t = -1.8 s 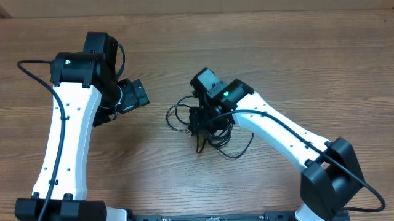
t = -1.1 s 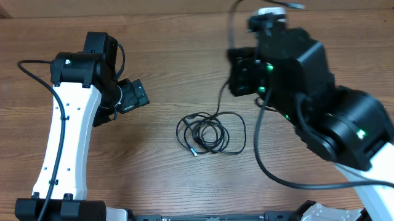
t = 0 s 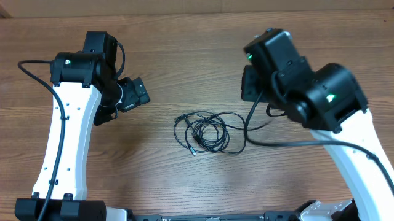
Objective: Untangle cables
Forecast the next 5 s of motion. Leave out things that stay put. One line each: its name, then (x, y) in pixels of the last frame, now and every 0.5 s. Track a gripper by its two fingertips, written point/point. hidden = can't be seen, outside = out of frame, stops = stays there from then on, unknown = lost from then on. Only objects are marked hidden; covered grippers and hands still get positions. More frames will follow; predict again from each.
long black cable with silver plug: (235, 123) (235, 123) (235, 123) (235, 123) (235, 123) (236, 115) (237, 88) (228, 69) (235, 58) (249, 56) (260, 55)
coiled black cable: (210, 132) (210, 132) (210, 132) (210, 132) (210, 132) (211, 131) (211, 125) (210, 122) stops
robot's left gripper: (113, 117)/(144, 102) (146, 120)/(173, 113) (158, 116)/(185, 113) (163, 121)/(185, 121) (172, 126)/(182, 127) (176, 127)/(176, 127) (179, 89)/(180, 89) (176, 71)/(176, 71) (198, 53)/(198, 53) (209, 57)/(209, 57) (214, 72)/(230, 68)
robot's right gripper: (247, 82)/(265, 82) (256, 79)/(294, 86) (252, 88)/(289, 95) (241, 98)/(275, 105) (240, 102)/(273, 108) (239, 100)/(272, 107) (239, 101)/(272, 108) (239, 101)/(272, 107) (238, 97)/(270, 105) stops

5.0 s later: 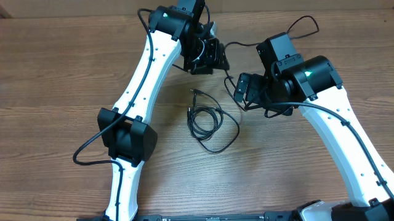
long black cable with silver plug: (261, 54) (246, 65) (231, 76) (222, 83) stops
robot's left gripper: (214, 71)/(229, 68) (195, 88)/(223, 83) (189, 90)/(218, 87) (199, 93)/(228, 98) (159, 94)/(190, 90) (109, 117)/(143, 104) (109, 126)/(141, 113) (111, 133)/(142, 120) (118, 134)/(148, 120) (130, 130)/(161, 120) (130, 130)/(161, 120)
robot's right gripper: (238, 96)/(270, 105) (238, 97)/(270, 105) (239, 99)/(271, 107) (239, 99)/(272, 108) (240, 102)/(273, 111) (233, 100)/(265, 108) (216, 121)/(239, 129) (219, 126)/(233, 133) (218, 127)/(230, 135) (218, 131)/(230, 138) (222, 133)/(229, 137)

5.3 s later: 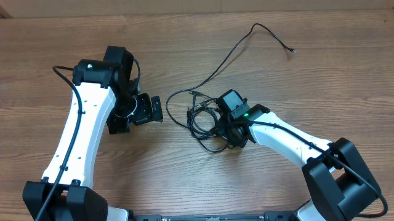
long black cable with silver plug: (222, 83) (222, 84) (221, 86) (222, 78) (225, 65) (229, 56) (263, 76) stops
robot's right gripper: (220, 134)/(227, 138) (221, 133)/(228, 137) (224, 135)/(224, 135) (229, 111)/(229, 111) (222, 73)/(222, 73) (226, 35)/(226, 35) (331, 27)/(331, 27) (341, 54)/(349, 64) (286, 94)/(303, 110) (266, 113)/(278, 126) (261, 122)/(270, 131)

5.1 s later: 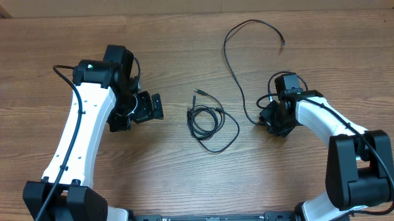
long black cable with silver plug: (265, 76) (265, 75) (272, 71) (281, 65) stops
robot's left gripper: (131, 127)/(162, 117) (131, 127)/(162, 117) (131, 127)/(162, 118) (131, 127)/(162, 118) (131, 127)/(162, 118) (136, 136)/(167, 127) (164, 137)/(184, 132) (167, 134)/(198, 133) (172, 117)/(202, 115) (172, 108)/(203, 107) (170, 106)/(200, 105)
robot's right gripper: (263, 123)/(269, 129) (271, 125)/(271, 125) (319, 82)/(319, 82) (324, 56)/(337, 66) (235, 98)/(258, 105) (207, 117)/(233, 120) (206, 118)/(231, 122) (212, 113)/(238, 120) (233, 89)/(256, 101) (234, 90)/(258, 102) (238, 86)/(261, 97)

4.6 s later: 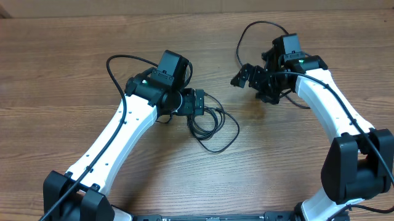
robot's right gripper: (233, 84)/(256, 96) (239, 91)/(263, 102) (257, 83)/(276, 99) (284, 80)/(303, 100) (299, 79)/(318, 102) (301, 81)/(314, 99) (296, 91)/(308, 106) (294, 98)/(305, 112) (296, 99)/(305, 111) (296, 100)/(305, 112) (304, 103)/(310, 110)

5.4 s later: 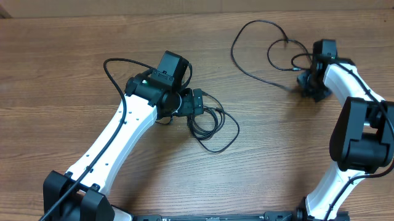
long black cable with silver plug: (276, 56) (311, 35) (323, 37) (336, 39) (338, 46) (328, 50) (324, 55) (324, 56) (324, 56) (323, 54) (321, 50)
robot's right gripper: (309, 90)/(309, 90) (380, 37)/(380, 37) outside outside outside (387, 30)/(387, 30) (360, 24)/(376, 39) (361, 40)/(380, 61) (377, 51)/outside (375, 64)/(377, 66) (369, 22)/(369, 22)

